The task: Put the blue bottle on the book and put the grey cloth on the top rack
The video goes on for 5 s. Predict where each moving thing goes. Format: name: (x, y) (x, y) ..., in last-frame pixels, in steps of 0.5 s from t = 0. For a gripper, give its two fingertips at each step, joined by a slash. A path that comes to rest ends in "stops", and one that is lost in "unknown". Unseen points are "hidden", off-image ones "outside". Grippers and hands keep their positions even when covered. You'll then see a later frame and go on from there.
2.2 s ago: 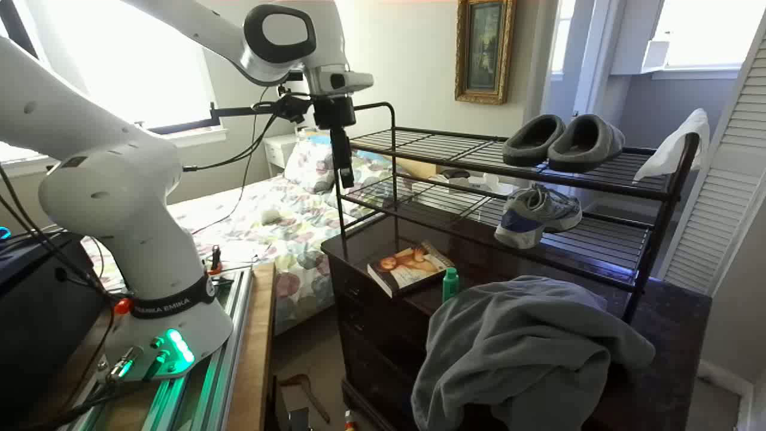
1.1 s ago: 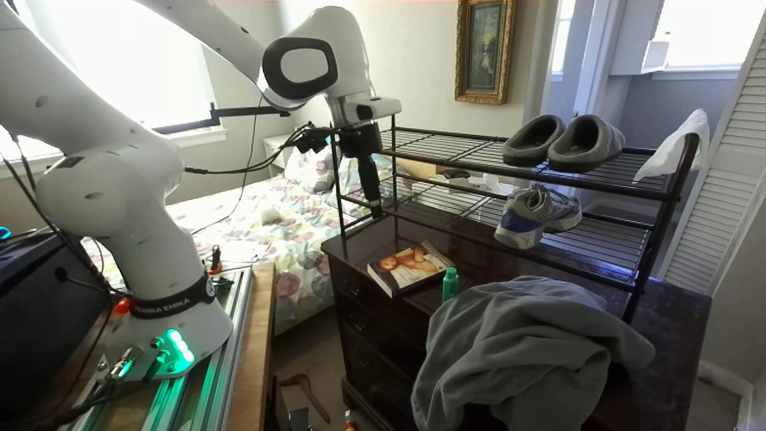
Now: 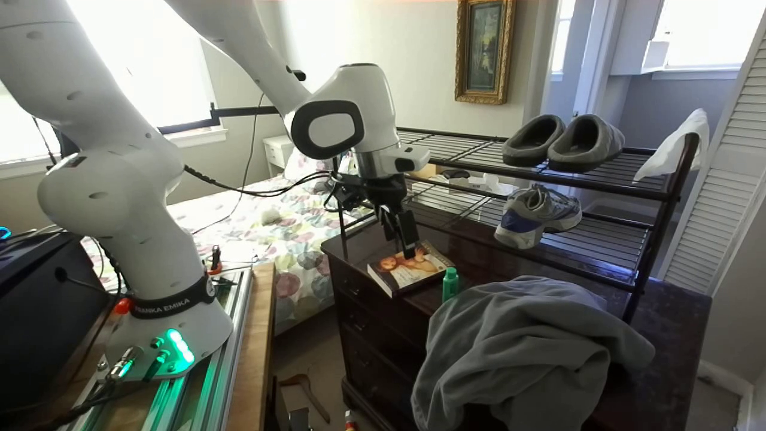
small teal bottle: (450, 287) (450, 287) (450, 287) (450, 287) (450, 287) (450, 287) (450, 287) (449, 286) (446, 279) (438, 254) (418, 244)
gripper: (411, 257)/(393, 241) (415, 257)/(396, 242) (422, 260)/(405, 244) (436, 260)/(416, 241) (452, 260)/(427, 243) (459, 279)/(433, 263) (460, 289)/(439, 277) (458, 290)/(447, 284) (452, 278)/(444, 274) (445, 253)/(436, 250) (423, 245)/(415, 242)

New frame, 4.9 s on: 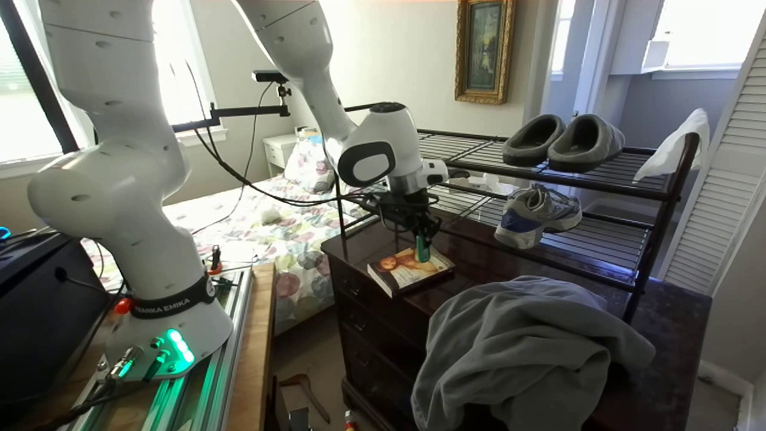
small teal bottle: (421, 243) (409, 248) (406, 253) stops
gripper: (427, 245)/(419, 242) (415, 249)/(407, 246) (412, 255)/(404, 251) (411, 259)/(402, 255) (419, 259)/(397, 249) (430, 257)/(404, 245) (433, 262)/(407, 248) (424, 262)/(400, 247) (427, 253)/(401, 240) (434, 242)/(407, 229) (449, 244)/(421, 231)

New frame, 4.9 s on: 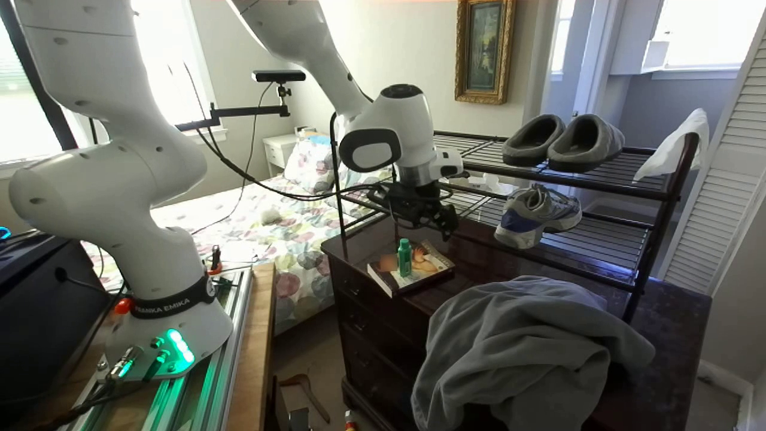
gripper: (445, 239)/(418, 227) (458, 275)/(430, 257) (462, 306)/(436, 284) (461, 310)/(437, 289) (465, 317)/(441, 296) (458, 328)/(443, 316) (458, 309)/(455, 307) (458, 305)/(441, 294) (459, 321)/(433, 307) (447, 327)/(436, 321) (447, 321)/(445, 319)

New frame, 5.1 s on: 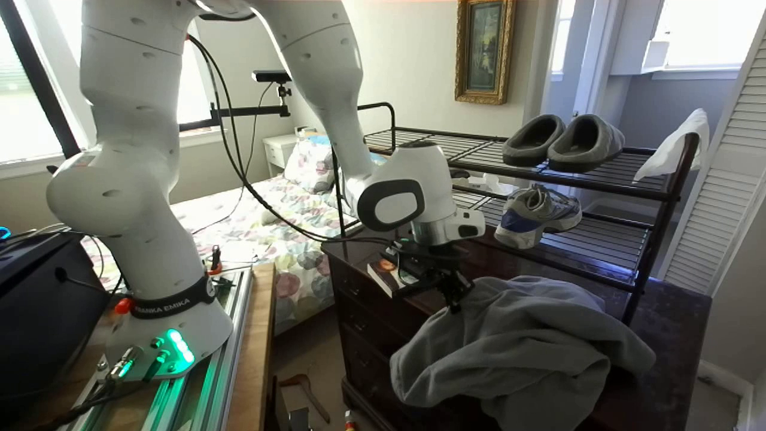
grey cloth: (522, 348) (522, 330) (516, 316) (502, 295) (489, 260) (480, 220) (475, 183) (468, 154) (462, 125) (465, 141) (472, 157)
gripper: (455, 311)/(453, 310) (469, 267)/(466, 266) (488, 237)/(486, 236) (491, 196)/(488, 196) (484, 146)/(481, 146) (485, 95)/(482, 95) (477, 44)/(475, 45) outside outside (481, 11)/(479, 12) (492, 40)/(489, 41)

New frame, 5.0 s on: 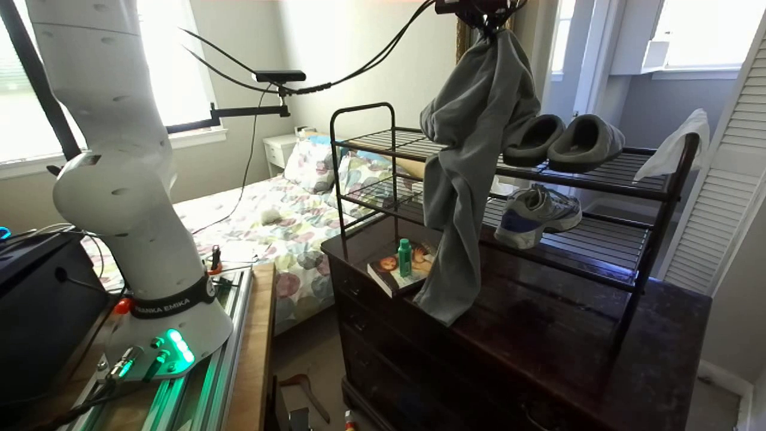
grey cloth: (472, 157) (471, 165) (470, 172) (470, 172) (470, 172) (470, 172) (470, 172) (468, 171) (462, 160) (455, 138) (452, 126)
gripper: (492, 40)/(489, 41) (492, 67)/(483, 67) (495, 58)/(468, 57) (495, 66)/(459, 65) (491, 106)/(455, 103) (488, 134)/(454, 129) (488, 149)/(456, 145) (477, 154)/(459, 150) (460, 132)/(457, 131) (453, 99)/(450, 99) (445, 78)/(442, 78)

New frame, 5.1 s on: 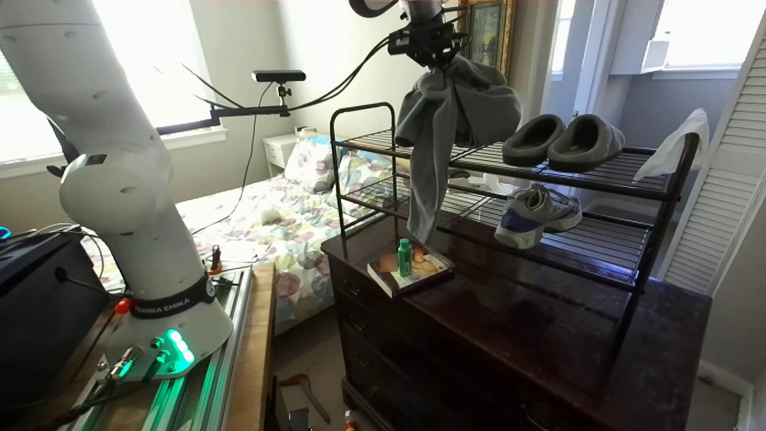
grey cloth: (451, 125) (441, 132) (439, 142) stops
gripper: (442, 77)/(439, 77) (423, 90)/(421, 90) (428, 115)/(417, 115) (440, 100)/(411, 101) (450, 114)/(416, 114) (446, 140)/(414, 136) (436, 167)/(405, 156) (428, 179)/(397, 166) (424, 188)/(394, 172) (432, 191)/(402, 176) (435, 194)/(411, 184)

